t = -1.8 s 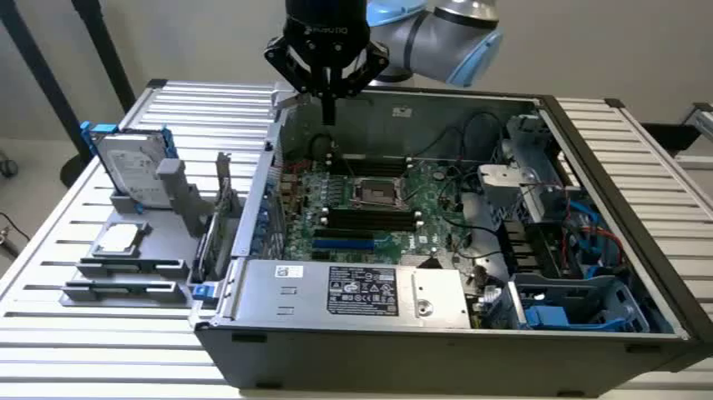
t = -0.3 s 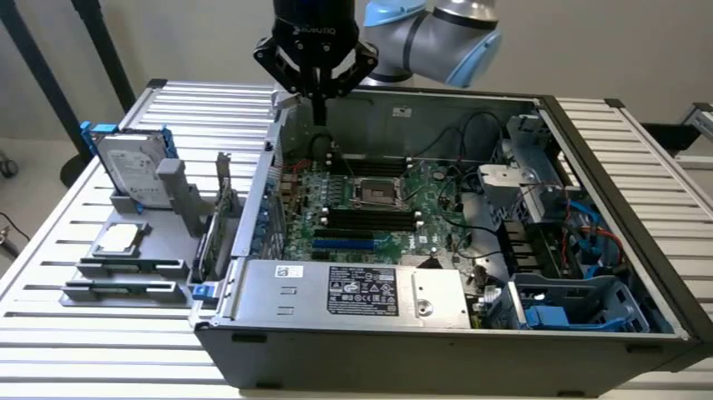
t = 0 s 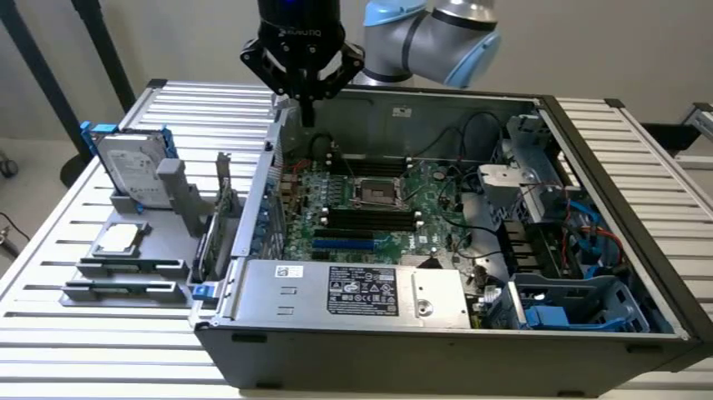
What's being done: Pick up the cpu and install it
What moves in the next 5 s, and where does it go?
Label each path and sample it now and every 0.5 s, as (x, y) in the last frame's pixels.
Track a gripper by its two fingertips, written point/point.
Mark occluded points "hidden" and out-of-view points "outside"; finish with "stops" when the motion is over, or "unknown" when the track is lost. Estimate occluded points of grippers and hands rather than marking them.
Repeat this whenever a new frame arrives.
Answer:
gripper: (311, 125)/(310, 125) (292, 128)/(292, 128) (273, 129)/(273, 129) (255, 128)/(254, 128) (236, 128)/(235, 128) (217, 128)/(217, 128) (198, 129)/(198, 129) (180, 131)/(180, 131) (162, 134)/(162, 134) (145, 138)/(145, 138) (128, 141)/(128, 141)

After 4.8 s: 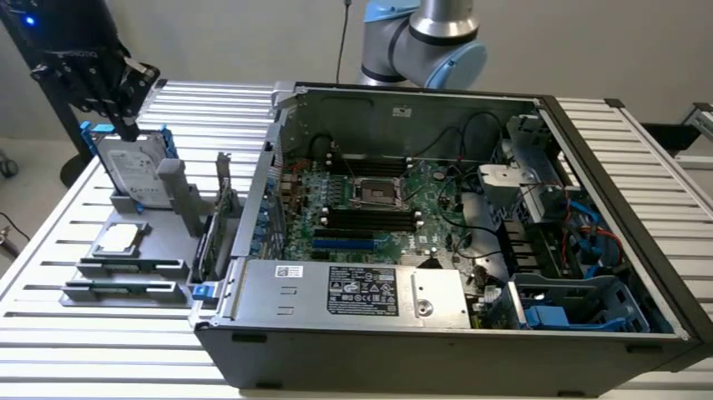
gripper: (135, 140)/(135, 140) (118, 144)/(118, 144) (105, 148)/(105, 148) (101, 151)/(100, 151) (98, 154)/(98, 154) (97, 155)/(96, 155) (94, 157)/(94, 157) (90, 158)/(90, 158) stops

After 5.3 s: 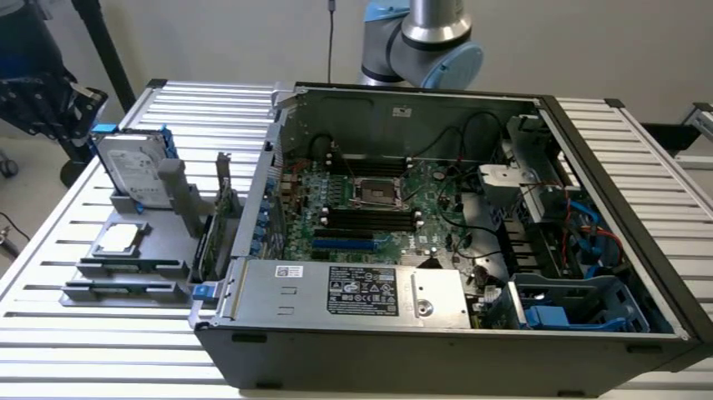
gripper: (85, 160)/(85, 160) (86, 161)/(85, 160) (93, 161)/(77, 160) (102, 162)/(70, 161) (104, 169)/(72, 168) (105, 177)/(74, 176) (109, 184)/(73, 183) (111, 190)/(75, 189) (114, 196)/(78, 195) (116, 201)/(81, 200) (118, 207)/(83, 206)

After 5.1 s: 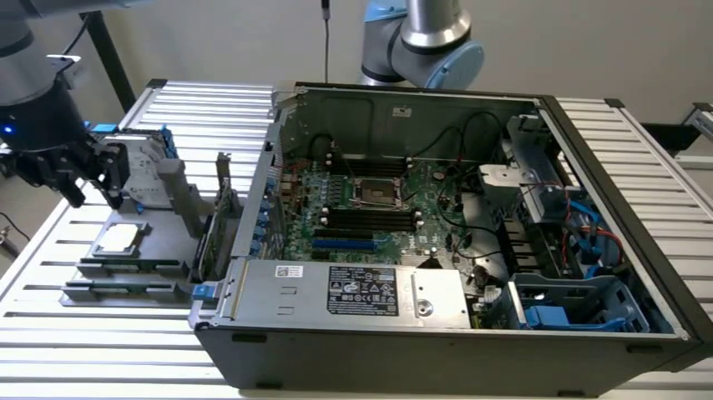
gripper: (119, 208)/(84, 207) (121, 213)/(86, 212) (123, 219)/(88, 218) (125, 224)/(91, 223) (128, 229)/(91, 228) (131, 233)/(92, 232) (134, 237)/(95, 236) stops

